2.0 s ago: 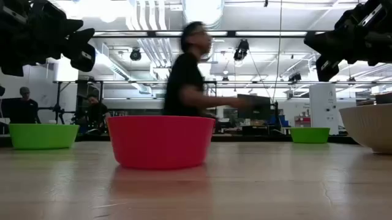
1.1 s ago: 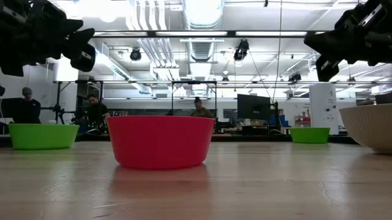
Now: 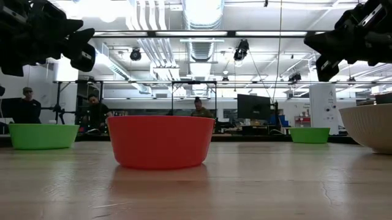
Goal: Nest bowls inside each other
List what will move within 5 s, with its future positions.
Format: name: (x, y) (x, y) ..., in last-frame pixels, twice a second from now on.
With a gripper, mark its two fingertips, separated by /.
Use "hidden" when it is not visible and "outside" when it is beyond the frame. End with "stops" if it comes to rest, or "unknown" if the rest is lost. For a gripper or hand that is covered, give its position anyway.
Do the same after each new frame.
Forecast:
robot's right gripper: (304, 41)/(304, 41) (304, 41)/(304, 41) (304, 41)/(304, 41) (305, 33)/(305, 34) outside outside outside (288, 20)/(288, 20) (294, 50)/(294, 50) (296, 76)/(296, 76) (296, 101)/(296, 101)

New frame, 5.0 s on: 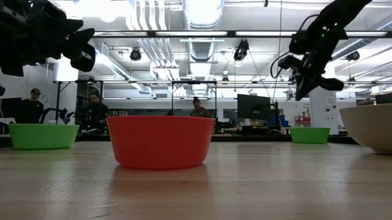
robot's right gripper: (296, 101)/(296, 101) (297, 106)/(297, 106) (295, 105)/(295, 105) (293, 108)/(298, 110) (292, 120)/(300, 123) (294, 125)/(301, 127) (294, 127)/(301, 129) (295, 129)/(301, 131) (296, 131)/(302, 132) stops

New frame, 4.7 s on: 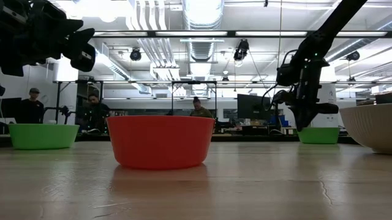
green plastic bowl: (318, 135) (314, 133) (308, 123) (302, 103) (304, 88) (323, 78) (333, 66) (329, 51) (324, 43) (329, 43) (336, 45)
robot's right gripper: (299, 132)/(300, 132) (298, 131)/(299, 131) (291, 113)/(291, 113) (288, 86)/(288, 86) (293, 73)/(293, 73) (314, 61)/(314, 61) (326, 46)/(326, 46) (328, 28)/(328, 28) (326, 20)/(326, 20) (325, 20)/(325, 20) (332, 21)/(332, 21)

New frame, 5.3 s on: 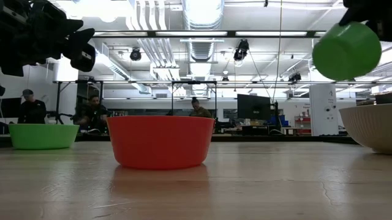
green plastic bowl: (347, 51) (369, 66) (387, 78) (390, 90) (390, 102) (390, 106) (390, 106) hidden hidden hidden hidden
robot's right gripper: (342, 27)/(342, 27) (361, 45)/(361, 45) (382, 54)/(382, 54) (382, 70)/(382, 70) (381, 87)/(381, 87) (377, 91)/(377, 91) (377, 90)/(378, 90) (377, 89)/(383, 91) (364, 77)/(369, 79) (359, 73)/(365, 76) (355, 73)/(361, 77)

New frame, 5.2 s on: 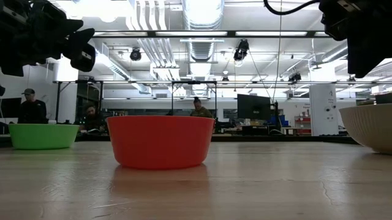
robot's right gripper: (353, 73)/(358, 76) (352, 86)/(358, 89) (359, 94)/(365, 97) (368, 107)/(373, 108) (374, 102)/(379, 104) (370, 93)/(375, 95) (375, 102)/(380, 103) (376, 105)/(381, 106) (379, 106)/(380, 106) (369, 105)/(369, 105) (337, 107)/(338, 107)

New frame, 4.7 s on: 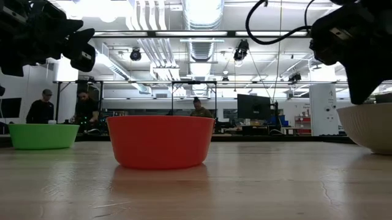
beige ribbed bowl: (384, 128) (384, 128) (384, 128) (384, 128) (383, 128) (377, 128) (362, 128) (337, 127) (312, 127) (305, 127) (300, 127)
robot's right gripper: (356, 103)/(356, 103) (338, 108)/(338, 108) (351, 99)/(351, 99) (355, 105)/(356, 105) (355, 112)/(356, 112) (342, 112)/(343, 112) (325, 119)/(325, 119) (292, 116)/(292, 116) (260, 111)/(260, 111) (242, 106)/(242, 106) (251, 104)/(252, 104)

